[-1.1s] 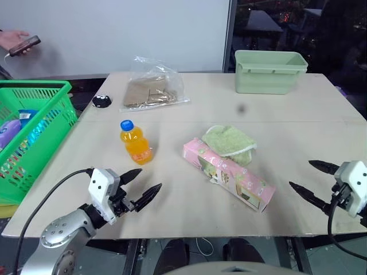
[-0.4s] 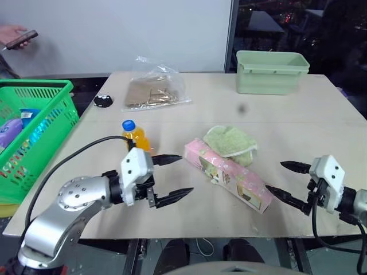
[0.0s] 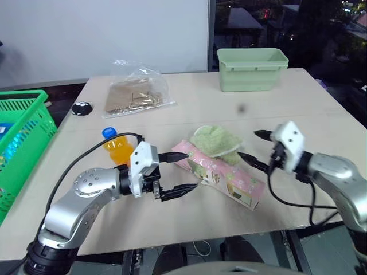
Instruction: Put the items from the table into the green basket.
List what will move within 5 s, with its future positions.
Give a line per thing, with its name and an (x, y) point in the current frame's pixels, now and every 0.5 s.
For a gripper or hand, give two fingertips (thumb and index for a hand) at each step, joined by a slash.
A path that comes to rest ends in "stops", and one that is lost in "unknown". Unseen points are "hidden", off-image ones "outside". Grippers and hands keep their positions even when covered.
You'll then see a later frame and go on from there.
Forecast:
light green towel: (217, 145) (223, 143) (250, 135) (341, 119) (329, 127) (318, 134) (307, 137) (296, 133) (297, 133) (321, 146) (344, 159)
long pink box: (218, 174) (225, 175) (231, 176) (226, 175) (221, 175) (215, 176) (209, 176) (200, 178) (203, 137) (113, 58) (29, 41)
orange drink bottle: (119, 150) (131, 147) (139, 143) (131, 147) (124, 151) (117, 156) (108, 160) (93, 165) (94, 163) (113, 154) (136, 144)
dark smartphone: (0, 51) (4, 42) (19, 40) (7, 48) hidden hidden hidden hidden hidden hidden hidden
left gripper: (189, 155)/(199, 184) (159, 164)/(177, 187) (160, 157)/(179, 178) (175, 147)/(192, 170) (187, 152)/(195, 176) (200, 157)/(198, 183) (208, 161)/(201, 184) (204, 166)/(197, 182) (202, 128)/(205, 140) (108, 49)/(124, 75) (26, 52)/(42, 80)
right gripper: (253, 132)/(236, 152) (230, 129)/(217, 142) (252, 125)/(247, 129) (352, 107)/(350, 113) (327, 131)/(320, 146) (302, 155)/(290, 178) (288, 169)/(272, 197) (286, 167)/(270, 193) (284, 140)/(264, 167) (246, 106)/(228, 134) (209, 97)/(195, 129)
human hand: outside (9, 34)/(12, 45) (24, 31)/(27, 41) (9, 40)/(14, 49) outside outside outside outside outside outside outside

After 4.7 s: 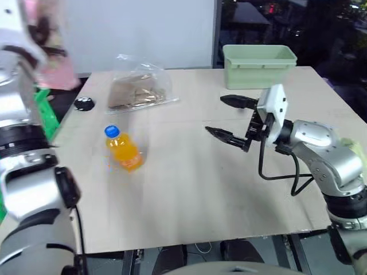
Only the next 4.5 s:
light green towel: (335, 154) (349, 163) (352, 167) (351, 166) (349, 163) (348, 160) (348, 160) (348, 161) (350, 163) (353, 166)
long pink box: (49, 29) (16, 49) (1, 73) hidden hidden hidden hidden hidden hidden hidden
orange drink bottle: (124, 149) (144, 140) (148, 138) (146, 139) (143, 140) (139, 142) (139, 142) (127, 139) (64, 122) (1, 105)
dark smartphone: hidden (41, 33) (33, 36) (28, 38) (22, 42) (16, 45) (15, 46) (17, 45) (26, 42) (34, 39)
left gripper: (46, 18)/(67, 54) (13, 74)/(25, 97) outside (70, 76)/(62, 96) (94, 94)/(100, 110) (124, 116)/(144, 129) (135, 127)/(151, 139) (128, 127)/(138, 137) (68, 107)/(74, 121) (8, 87)/(10, 104)
right gripper: (220, 98)/(205, 127) (201, 96)/(188, 130) (190, 100)/(180, 138) (194, 107)/(185, 144) (206, 110)/(196, 143) (215, 110)/(202, 141) (216, 111)/(204, 143) (217, 115)/(205, 147) (199, 102)/(189, 139) (182, 89)/(173, 131)
human hand: outside (46, 28)/(47, 40) (38, 31)/(39, 43) (33, 33)/(34, 45) (27, 36)/(30, 48) (21, 39)/(24, 51) (20, 40)/(24, 52) (22, 39)/(25, 51) (31, 36)/(34, 48) (40, 34)/(42, 46)

